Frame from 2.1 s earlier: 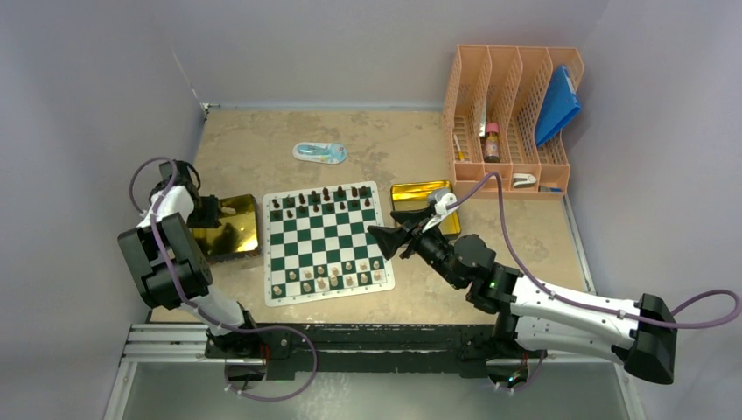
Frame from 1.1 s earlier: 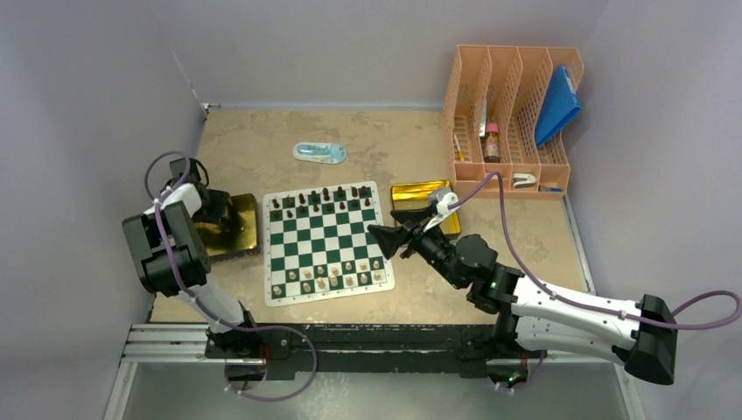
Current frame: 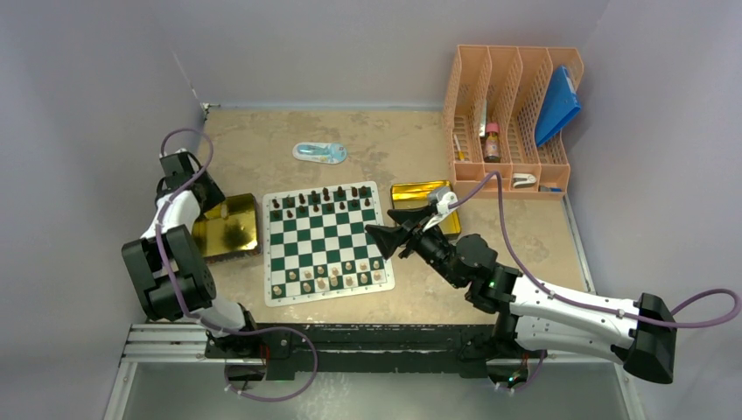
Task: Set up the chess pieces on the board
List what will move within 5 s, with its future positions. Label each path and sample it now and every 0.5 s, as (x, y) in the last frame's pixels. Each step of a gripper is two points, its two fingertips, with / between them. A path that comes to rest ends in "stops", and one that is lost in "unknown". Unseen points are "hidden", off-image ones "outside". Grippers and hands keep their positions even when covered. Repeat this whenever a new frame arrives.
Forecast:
light wooden chess piece: (224, 211) (226, 212) (227, 213) (228, 213) (227, 210) (236, 206) (256, 202) (279, 209) (285, 211) stops
robot's left gripper: (214, 204)/(222, 198) (220, 211)/(228, 206) (224, 211)/(227, 210) (227, 212)/(229, 211) (227, 206)/(229, 204) (235, 205)/(236, 202) (263, 200)/(263, 197) (277, 206)/(278, 203) stops
robot's right gripper: (367, 224)/(387, 210) (368, 224)/(388, 209) (371, 223)/(390, 207) (372, 222)/(392, 207) (367, 218)/(386, 204) (329, 210)/(346, 196) (295, 227)/(302, 208) (281, 220)/(286, 205) (281, 212)/(283, 206) (280, 206)/(281, 206) (283, 206)/(283, 205)

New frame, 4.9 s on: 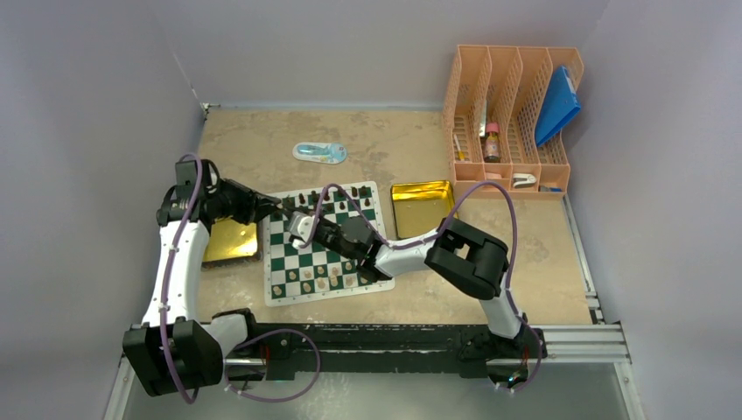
light wooden chess piece: (285, 209) (292, 205) (301, 215) (286, 258) hidden hidden hidden hidden hidden (292, 289) (292, 289)
robot's left gripper: (279, 205)/(280, 201) (279, 216)/(283, 202) (252, 194)/(264, 175) (217, 153)/(236, 137) (209, 143)/(229, 128) (195, 142)/(214, 125) (195, 143)/(214, 125) (194, 143)/(213, 125) (198, 159)/(212, 140) (217, 213)/(225, 198) (226, 229)/(234, 214)
robot's right gripper: (281, 205)/(282, 205) (295, 208)/(295, 208) (304, 210)/(304, 210) (286, 261)/(286, 260) (294, 282)/(294, 282) (291, 286)/(291, 285) (291, 286)/(291, 286) (291, 288)/(293, 285) (287, 291)/(295, 280) (290, 280)/(309, 255) (320, 268)/(345, 239)

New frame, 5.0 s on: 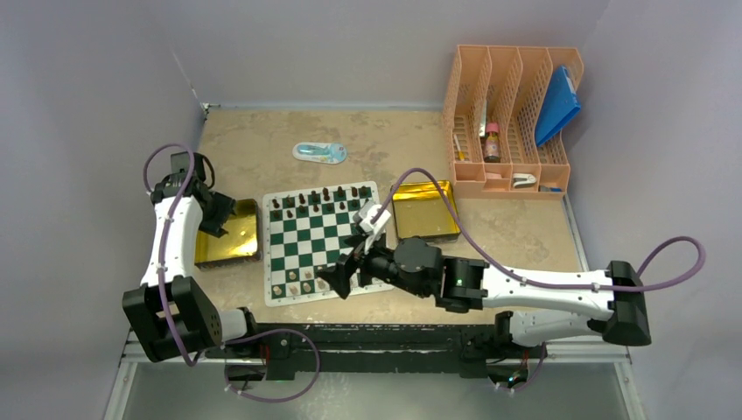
robot's left gripper: (226, 230)/(234, 215) (230, 234)/(235, 220) (220, 234)/(221, 221) (224, 260)/(226, 248) (226, 250)/(228, 238) (232, 251)/(237, 233) (223, 216)/(227, 200) (228, 211)/(230, 198) (233, 211)/(233, 202) stops
robot's right gripper: (318, 269)/(343, 240) (337, 266)/(366, 241) (345, 235)/(377, 213) (348, 242)/(380, 215) (347, 238)/(380, 207) (361, 236)/(393, 204) (361, 238)/(393, 206) (359, 240)/(391, 207) stops

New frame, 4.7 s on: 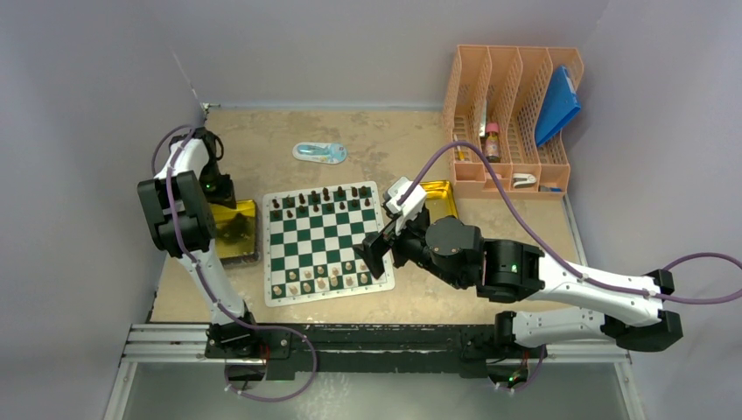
gold metal tin: (224, 233) (213, 226) (208, 223) (214, 220) (218, 221) (219, 226) stops
robot's left gripper: (234, 208)/(234, 207) (227, 204)/(227, 203) (230, 210)/(231, 209) (245, 212)/(246, 212) (249, 226)/(251, 226) (247, 233)/(256, 232) (234, 189)/(249, 183) (225, 201)/(230, 186) (227, 207)/(229, 197) (230, 202)/(230, 201) (240, 206)/(242, 205)
robot's right gripper: (354, 244)/(385, 213) (356, 240)/(388, 209) (357, 239)/(389, 206) (363, 235)/(395, 201) (370, 229)/(402, 195) (373, 226)/(407, 193) (376, 221)/(410, 190) (373, 214)/(410, 186) (365, 212)/(403, 184) (363, 213)/(401, 185) (375, 211)/(413, 183)

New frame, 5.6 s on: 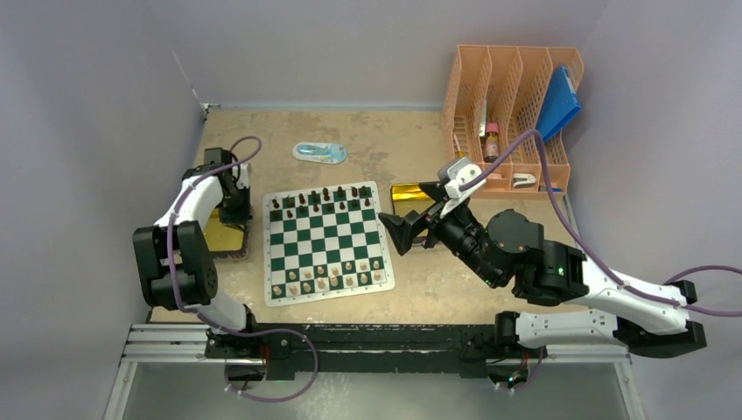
robot's left gripper: (247, 229)/(248, 229) (252, 233)/(254, 233) (254, 236)/(257, 235) (238, 212)/(250, 210) (207, 220)/(218, 217) (204, 221)/(215, 219) (195, 223)/(206, 220) (198, 223)/(207, 221) (197, 219)/(205, 218) (201, 216)/(207, 216) (205, 216)/(208, 216)
robot's right gripper: (380, 212)/(418, 183) (387, 213)/(424, 183) (391, 211)/(428, 182) (385, 214)/(421, 185) (375, 212)/(413, 180) (349, 210)/(386, 176) (348, 210)/(385, 177) (342, 212)/(378, 179) (343, 211)/(380, 178) (341, 210)/(378, 177) (336, 212)/(373, 179)

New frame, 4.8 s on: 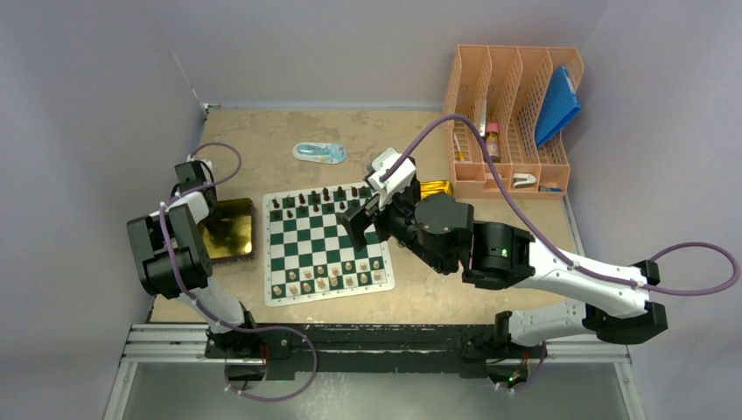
light wooden chess pawn: hidden hidden hidden (288, 186) (320, 191) (335, 195) hidden hidden hidden hidden (340, 180)
robot's left gripper: (204, 216)/(207, 216) (212, 217)/(215, 217) (233, 200)/(236, 200) (284, 183)/(286, 183) (325, 193)/(327, 193) (336, 198)/(337, 198) (338, 198)/(339, 198) (338, 198)/(339, 198) (339, 191)/(341, 191) (337, 182)/(340, 182) (335, 164)/(340, 162)
robot's right gripper: (337, 211)/(374, 179) (338, 211)/(375, 179) (344, 215)/(379, 179) (345, 175)/(370, 144) (336, 168)/(347, 151) (355, 182)/(352, 160) (343, 191)/(336, 174) (342, 199)/(335, 185) (340, 194)/(336, 187) (337, 185)/(336, 184) (336, 173)/(336, 171)

